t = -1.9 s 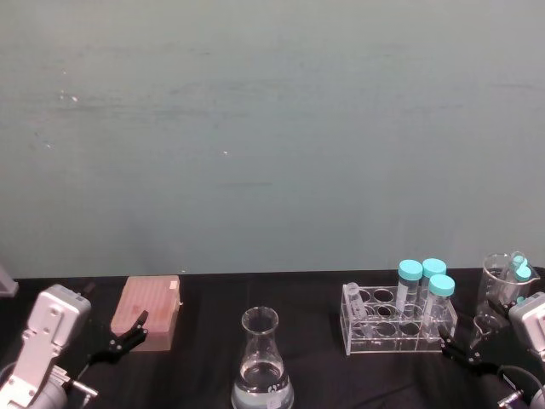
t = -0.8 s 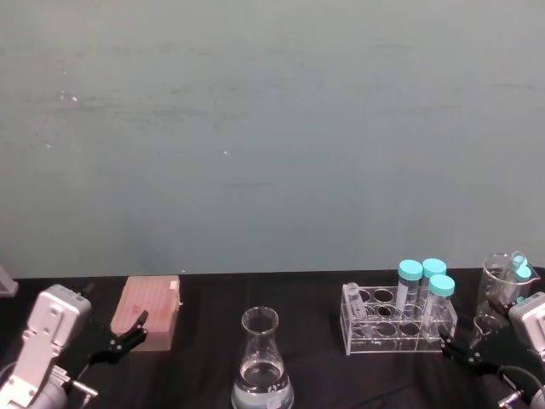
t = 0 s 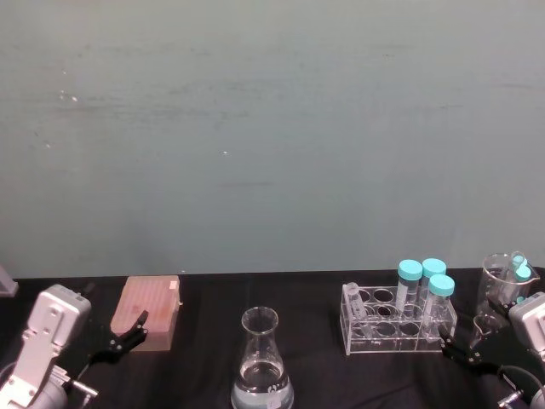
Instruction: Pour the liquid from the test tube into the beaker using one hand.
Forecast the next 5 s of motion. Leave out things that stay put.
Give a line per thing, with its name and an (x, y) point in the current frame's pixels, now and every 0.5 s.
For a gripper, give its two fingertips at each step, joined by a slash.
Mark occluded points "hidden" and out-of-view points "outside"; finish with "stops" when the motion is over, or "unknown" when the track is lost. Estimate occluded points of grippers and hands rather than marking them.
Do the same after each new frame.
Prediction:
right gripper: (441, 328)/(490, 300) (445, 327)/(494, 299) (445, 326)/(495, 298) (431, 322)/(479, 290) (405, 314)/(450, 277) (372, 308)/(411, 267) (348, 306)/(383, 266) (340, 305)/(375, 267) (337, 304)/(372, 268) (339, 302)/(370, 271) (342, 299)/(367, 275)

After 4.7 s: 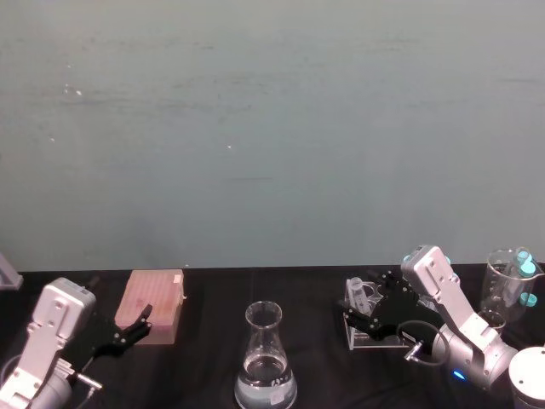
clear uncapped test tube: (359, 308) (359, 307) (358, 306) (359, 303) (359, 297) (356, 282) (350, 259) (334, 267) (316, 282) (309, 281) (304, 279)
right gripper: (340, 302)/(369, 272) (343, 298)/(365, 277) (346, 294)/(362, 282) (348, 291)/(360, 281) (348, 284)/(361, 274) (345, 270)/(359, 259) (338, 247)/(350, 234) (320, 262)/(330, 247) (299, 286)/(308, 268) (294, 291)/(301, 272) (290, 292)/(295, 273)

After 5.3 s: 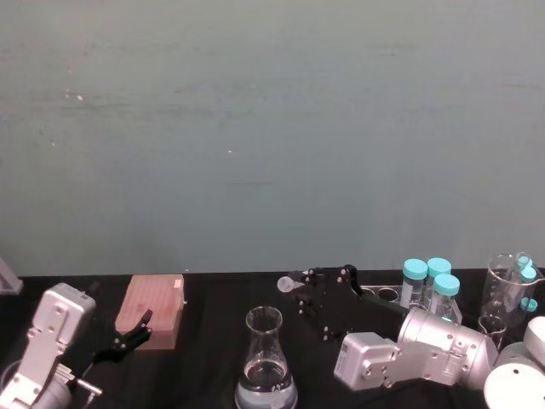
clear uncapped test tube: (301, 279) (296, 279) (295, 279) (293, 279) (292, 277) (291, 273) (290, 269) (288, 270) (288, 268) (284, 265) (283, 266)
right gripper: (287, 293)/(290, 274) (284, 295)/(285, 277) (283, 297)/(282, 280) (282, 296)/(280, 281) (281, 295)/(278, 280) (280, 293)/(276, 277) (279, 291)/(275, 274) (278, 292)/(272, 277) (278, 291)/(272, 276) (275, 290)/(269, 275) (274, 291)/(267, 278)

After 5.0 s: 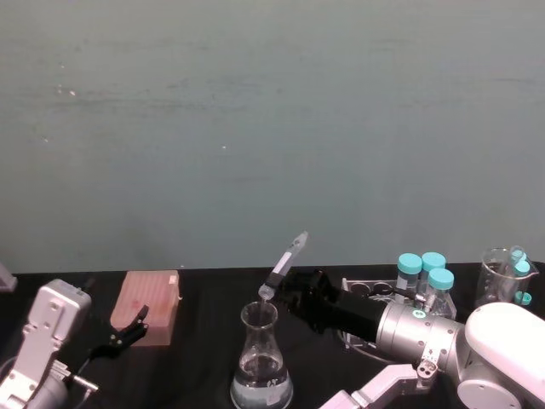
clear uncapped test tube: (283, 266) (283, 268) (291, 253) (322, 242) (354, 254) (365, 263) (369, 271) (367, 278) (364, 285) (363, 293) (364, 296)
right gripper: (274, 291)/(267, 278) (274, 293)/(267, 279) (280, 270)/(277, 255) (307, 244)/(315, 227) (343, 243)/(356, 230) (356, 248)/(370, 239) (363, 254)/(376, 246) (361, 261)/(374, 252) (357, 269)/(371, 261) (354, 276)/(370, 267) (348, 278)/(374, 262)

